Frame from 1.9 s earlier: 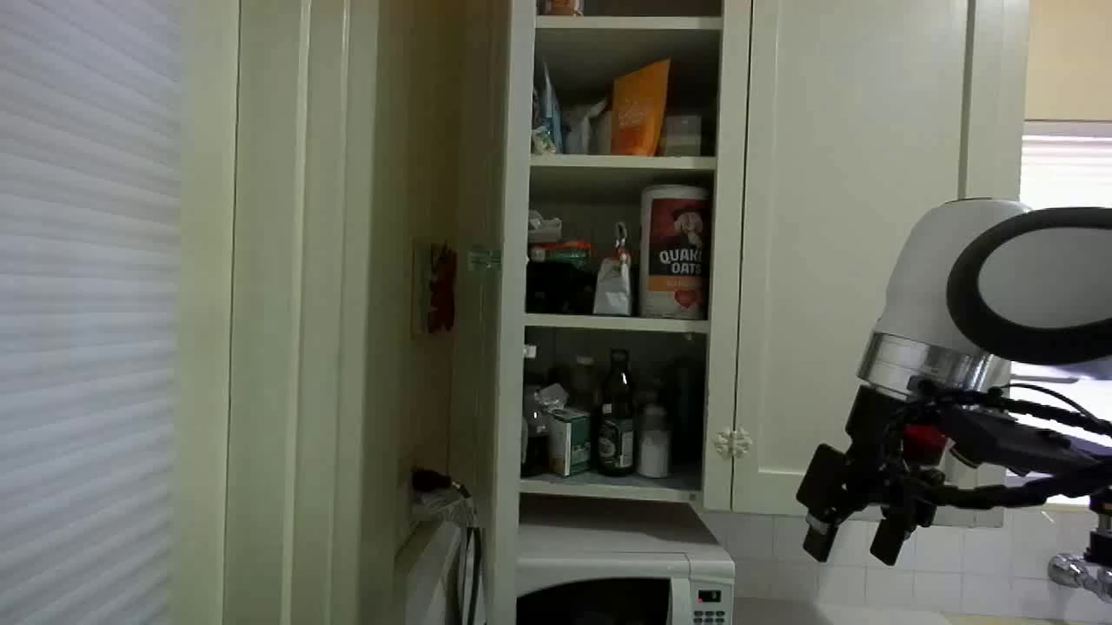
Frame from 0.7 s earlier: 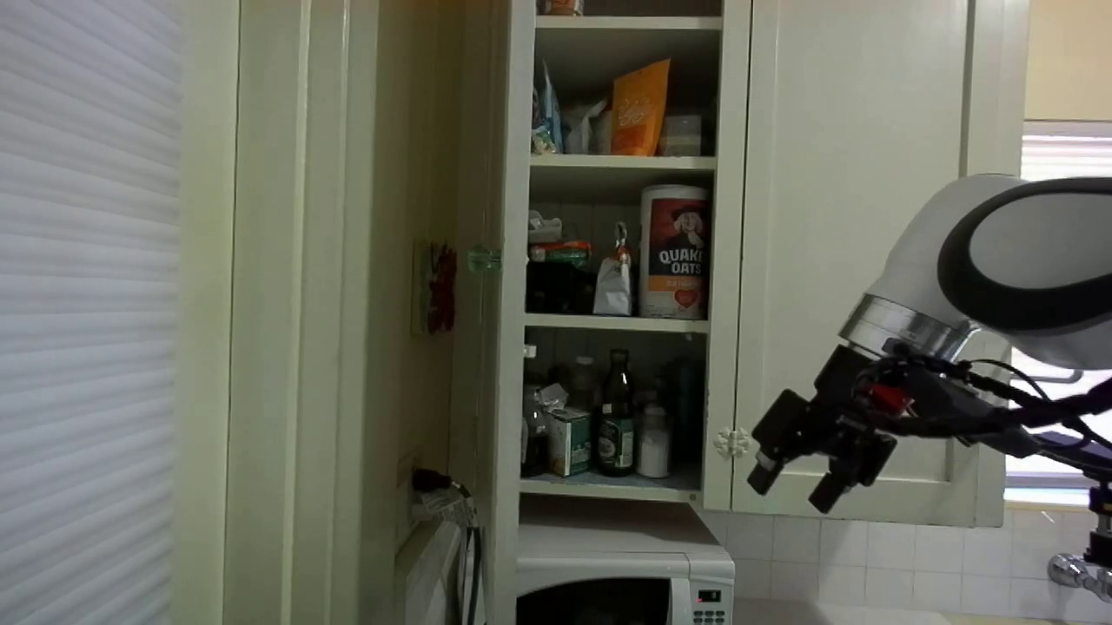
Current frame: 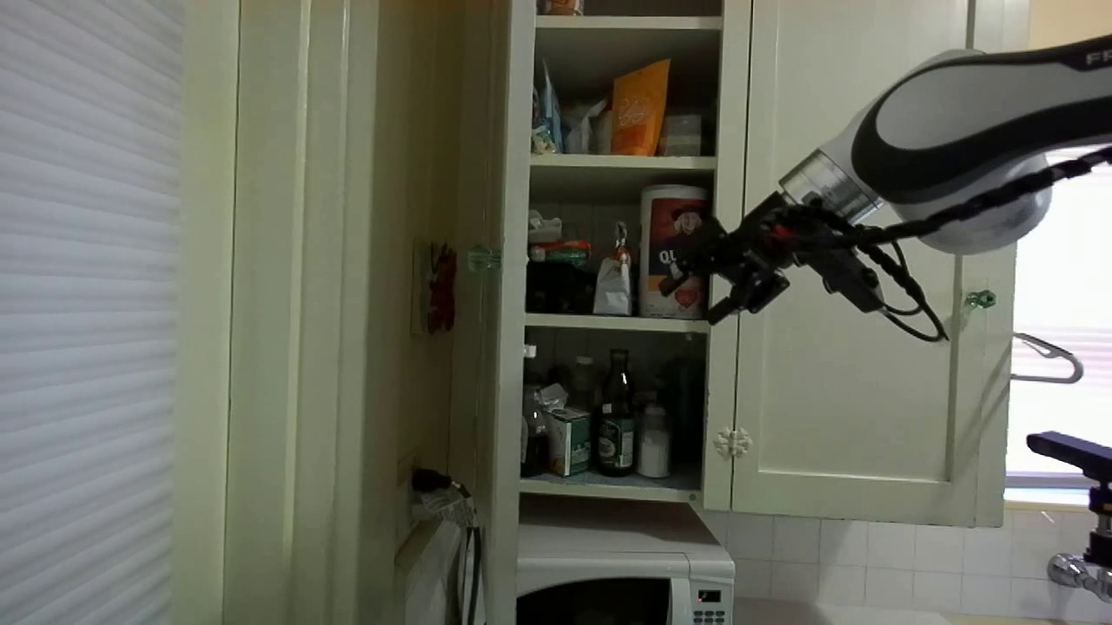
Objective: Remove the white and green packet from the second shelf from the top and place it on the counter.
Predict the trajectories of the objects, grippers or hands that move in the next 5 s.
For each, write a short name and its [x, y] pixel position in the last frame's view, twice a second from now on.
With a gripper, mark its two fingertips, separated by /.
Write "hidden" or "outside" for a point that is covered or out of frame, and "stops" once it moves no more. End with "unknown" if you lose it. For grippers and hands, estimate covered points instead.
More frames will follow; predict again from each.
gripper: [706, 322]/[663, 297] [665, 205]/[622, 175] [645, 156]/[602, 130] [644, 154]/[601, 127] [644, 154]/[601, 127] [632, 151]/[589, 127] [589, 144]/[546, 126] [576, 135]/[533, 124] [567, 139]/[523, 128] [553, 139]/[531, 134] [547, 137]/[544, 136]

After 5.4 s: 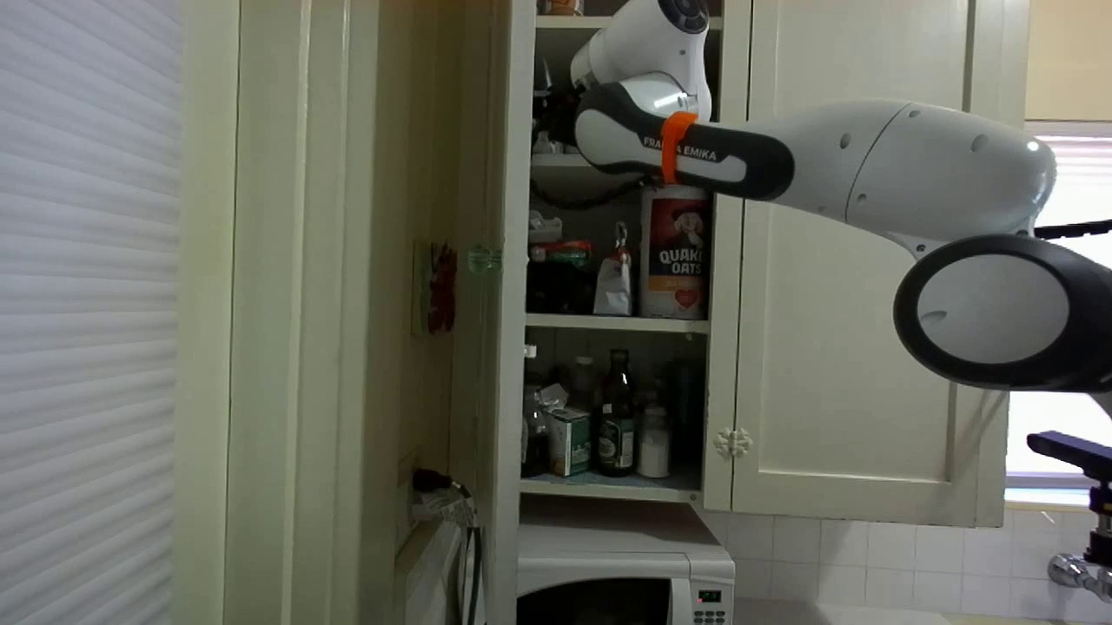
white and green packet: [540, 134] [550, 123] [589, 139] [635, 172] [669, 252] [680, 345] [686, 425] [669, 502] [650, 572] [629, 614] [592, 618]
gripper: [543, 128]/[540, 127] [573, 94]/[570, 92] [610, 109]/[607, 107] [663, 139]/[660, 136] [690, 217]/[686, 215] [695, 342]/[692, 341] [703, 405]/[699, 404] [692, 451]/[688, 450] [668, 548]/[664, 548] [658, 591]/[654, 591] [628, 618]/[624, 619]

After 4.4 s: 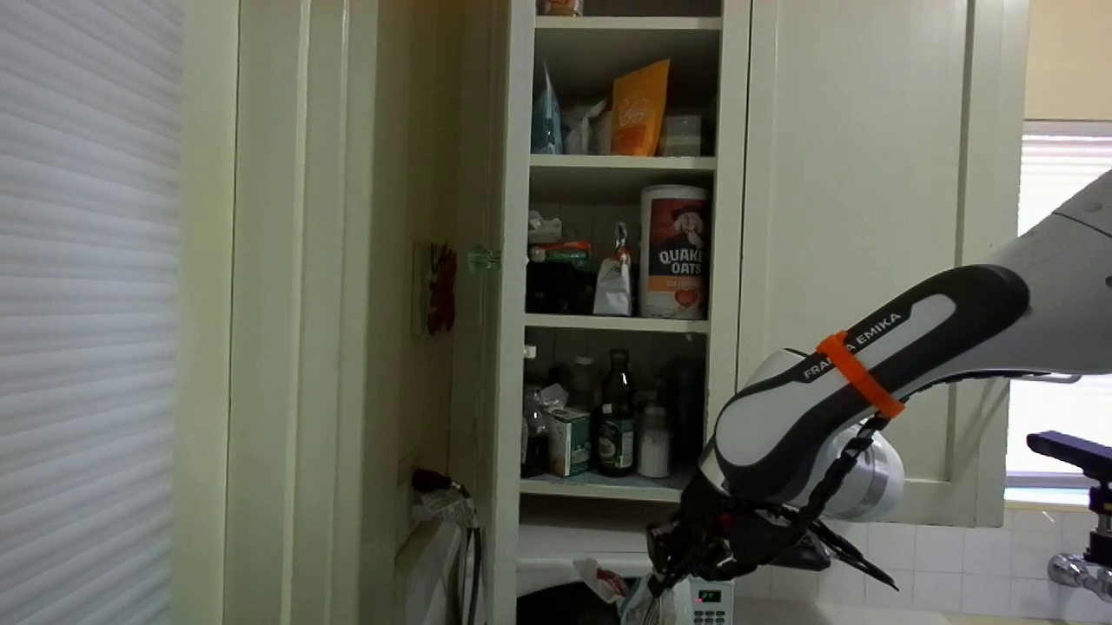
white and green packet: [636, 613] [599, 617] hidden hidden hidden hidden hidden hidden hidden hidden hidden
gripper: [657, 592]/[654, 591] [638, 610]/[635, 611] [581, 623]/outside outside outside outside outside outside outside outside outside

